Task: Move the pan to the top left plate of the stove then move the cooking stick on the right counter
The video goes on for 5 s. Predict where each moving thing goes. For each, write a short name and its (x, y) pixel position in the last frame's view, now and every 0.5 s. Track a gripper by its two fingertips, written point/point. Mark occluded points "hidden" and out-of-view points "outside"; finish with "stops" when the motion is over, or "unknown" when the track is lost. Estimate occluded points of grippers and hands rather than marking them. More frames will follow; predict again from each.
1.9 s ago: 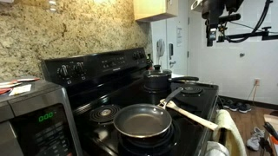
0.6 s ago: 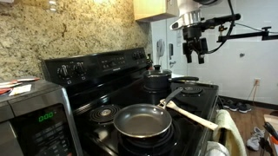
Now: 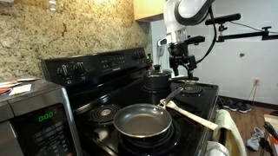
gripper: (178, 76)/(190, 78) (171, 79)/(183, 81) (170, 80)/(182, 82) (170, 88)/(182, 91) (173, 90)/(186, 92) (171, 94)/(185, 97) (172, 97)/(181, 100) (174, 100)/(177, 101) (175, 101)/(176, 101) (172, 100)/(178, 102) (164, 97)/(176, 100)

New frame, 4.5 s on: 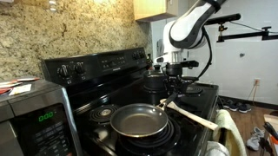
gripper: (172, 100)/(178, 102) (163, 96)/(176, 100) (159, 100)/(174, 104) (158, 108)/(172, 111) (161, 111)/(167, 112) (165, 113)/(165, 113) (162, 109)/(166, 110) (157, 105)/(168, 107) (157, 102)/(171, 104) (162, 104)/(168, 106) (163, 105)/(167, 106)

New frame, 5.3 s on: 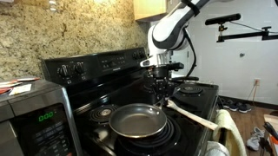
dark frying pan: (141, 118) (135, 114) (125, 109) (116, 106) (112, 105) (109, 105) (107, 105) (109, 108) stops
gripper: (162, 105)/(166, 105) (157, 100)/(160, 100) (150, 98)/(153, 99) (141, 97)/(144, 98) (137, 95)/(139, 96) (135, 97)/(136, 98) (132, 95)/(134, 96) (135, 98)/(137, 99) stops

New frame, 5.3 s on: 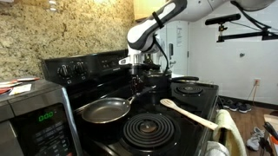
gripper: (136, 99)/(138, 100) (136, 99)/(138, 100) (136, 99)/(138, 99) (135, 98)/(137, 99) (133, 96)/(136, 98) (131, 93)/(137, 96) (130, 82)/(137, 85) (139, 68)/(149, 69) (153, 76)/(165, 77) (160, 78)/(173, 79) (165, 80)/(172, 84)

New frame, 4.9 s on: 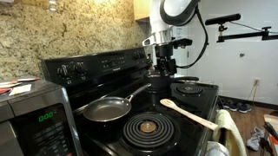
slotted wooden spoon: (189, 114) (189, 114) (189, 114) (189, 114) (189, 114) (189, 114) (188, 114) (187, 111) (192, 101) (196, 93) (189, 101)
gripper: (163, 79)/(171, 83) (174, 87)/(179, 94) (179, 89)/(179, 98) (197, 103)/(192, 114) (206, 118)/(198, 127) (203, 112)/(196, 123) (201, 116)/(197, 122) (200, 117)/(198, 120) (208, 101)/(206, 104) (214, 90)/(216, 93) (211, 94)/(214, 97)

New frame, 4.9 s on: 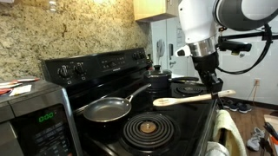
slotted wooden spoon: (192, 99) (170, 112) (148, 125) (139, 136) (139, 153) (151, 154) hidden hidden hidden hidden hidden
gripper: (211, 94)/(214, 98) (199, 93)/(203, 97) (175, 110)/(180, 115) (167, 115)/(173, 119) (159, 127)/(167, 131) outside outside outside outside outside outside

